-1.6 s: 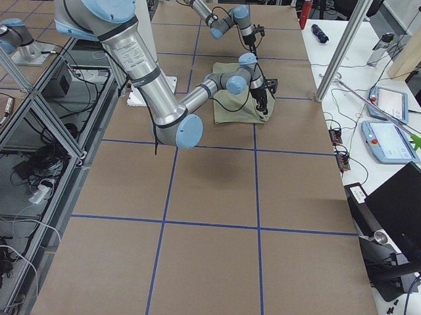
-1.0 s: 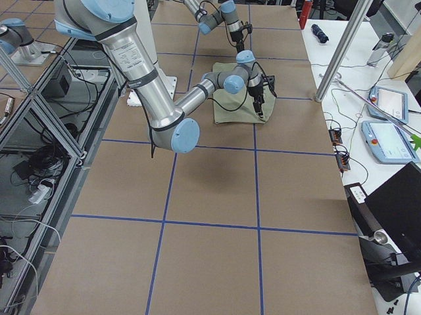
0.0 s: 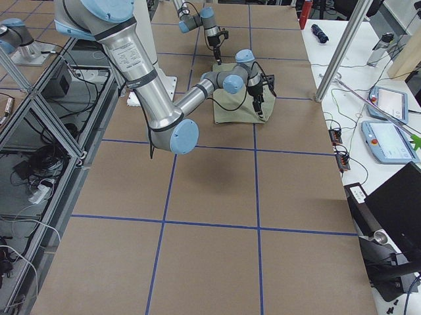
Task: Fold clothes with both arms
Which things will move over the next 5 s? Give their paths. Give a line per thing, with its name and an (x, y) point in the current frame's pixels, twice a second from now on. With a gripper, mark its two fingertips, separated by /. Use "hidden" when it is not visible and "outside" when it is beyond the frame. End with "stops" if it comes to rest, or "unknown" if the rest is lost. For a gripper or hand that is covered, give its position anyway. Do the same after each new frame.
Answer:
olive green shirt: (241, 94) (241, 94) (241, 93) (244, 91) (248, 86) (253, 82) (258, 81) (264, 79) stops
robot's left gripper: (220, 63)/(220, 66) (217, 66)/(217, 67) (216, 67)/(216, 67) (221, 63)/(221, 63) (245, 53)/(245, 53) (272, 54)/(272, 54) (284, 49)/(284, 49) (283, 45)/(281, 52) (278, 42)/(275, 50) stops
robot's right gripper: (262, 103)/(261, 114) (262, 103)/(261, 114) (262, 102)/(261, 114) (262, 101)/(261, 113) (262, 102)/(260, 114) (262, 102)/(260, 114) (261, 102)/(259, 114) (259, 94)/(257, 106) (261, 88)/(257, 98) (256, 92)/(252, 100) (254, 96)/(250, 103)

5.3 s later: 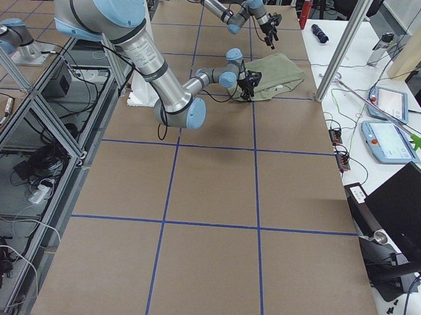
olive green shirt: (266, 79) (260, 82) (255, 85) (249, 88) (241, 91) (234, 94) stops
robot's right gripper: (252, 97)/(250, 102) (251, 98)/(251, 98) (242, 97)/(241, 97) (213, 98)/(213, 99) (203, 103)/(203, 104) (208, 94)/(205, 103) (209, 92)/(209, 102) (199, 98)/(201, 104) (196, 99)/(198, 104) (197, 101)/(197, 102) (198, 101)/(198, 101)

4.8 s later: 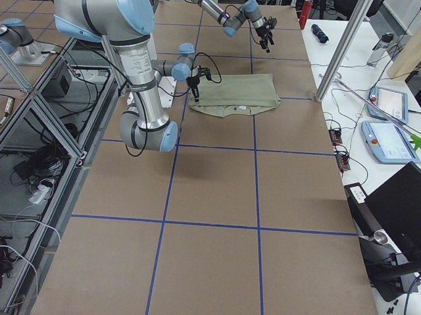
robot's left gripper: (272, 46)/(268, 53) (272, 46)/(268, 54) (272, 46)/(268, 54) (272, 46)/(268, 54) (272, 46)/(269, 54) (269, 49)/(265, 54) (247, 50)/(245, 52) (221, 52)/(220, 53) (208, 63)/(208, 68) (198, 72)/(199, 76) (195, 75)/(197, 78)
robot's right gripper: (197, 102)/(197, 102) (200, 103)/(200, 103) (196, 109)/(196, 109) (191, 108)/(191, 110) (200, 100)/(200, 108) (213, 88)/(212, 100) (216, 85)/(212, 99) (218, 87)/(213, 102) stops

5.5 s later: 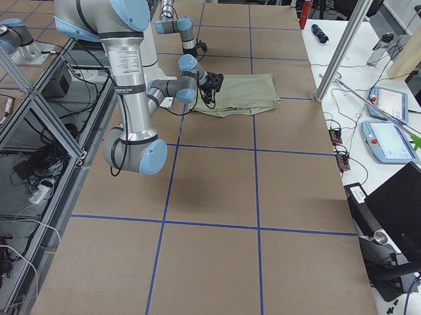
robot's right gripper: (218, 88)/(214, 102) (218, 88)/(214, 102) (218, 88)/(214, 102) (218, 88)/(214, 103) (219, 89)/(214, 103) (219, 89)/(214, 103) (219, 89)/(214, 104) (215, 94)/(210, 105) (203, 99)/(197, 110) (198, 103)/(191, 113) (198, 104)/(194, 110)

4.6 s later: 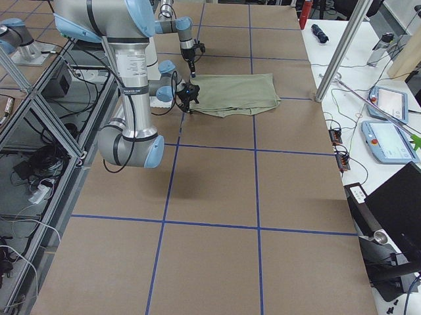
olive green shirt: (234, 94) (234, 94) (235, 94) (236, 93) (231, 92) (224, 93) (219, 94) (221, 94) stops
robot's left gripper: (194, 78)/(194, 78) (194, 78)/(194, 78) (194, 78)/(194, 78) (193, 76)/(193, 76) (186, 53)/(186, 53) (192, 50)/(192, 50) (214, 62)/(214, 62) (228, 63)/(228, 63) (233, 73)/(233, 73) (235, 72)/(235, 75) (241, 63)/(239, 69)
robot's right gripper: (198, 104)/(192, 113) (198, 104)/(194, 110) (198, 105)/(195, 110) (199, 102)/(198, 102) (190, 79)/(189, 80) (192, 77)/(192, 77) (213, 87)/(212, 87) (226, 92)/(225, 93) (230, 99)/(229, 99) (238, 101)/(235, 104) (241, 93)/(235, 103)

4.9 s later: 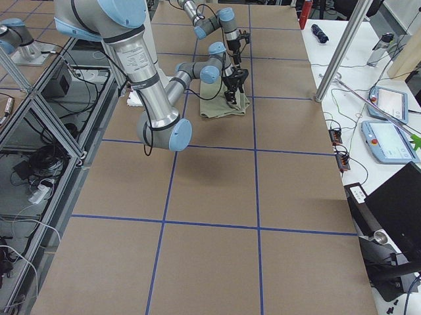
robot's left gripper: (240, 64)/(239, 70) (243, 61)/(241, 67) (242, 60)/(241, 66) (242, 59)/(240, 65) (241, 59)/(239, 65) (237, 62)/(235, 68) (224, 72)/(221, 80) (229, 74)/(226, 82) (254, 70)/(253, 79) (264, 65)/(263, 73) (262, 63)/(260, 70)
robot's right gripper: (242, 95)/(236, 104) (228, 89)/(223, 99) (225, 94)/(222, 104) (240, 99)/(237, 107) (260, 110)/(257, 118) (260, 98)/(258, 108) (258, 92)/(256, 103) (258, 92)/(256, 103) (258, 94)/(255, 104) (257, 95)/(255, 105) (245, 97)/(242, 107)

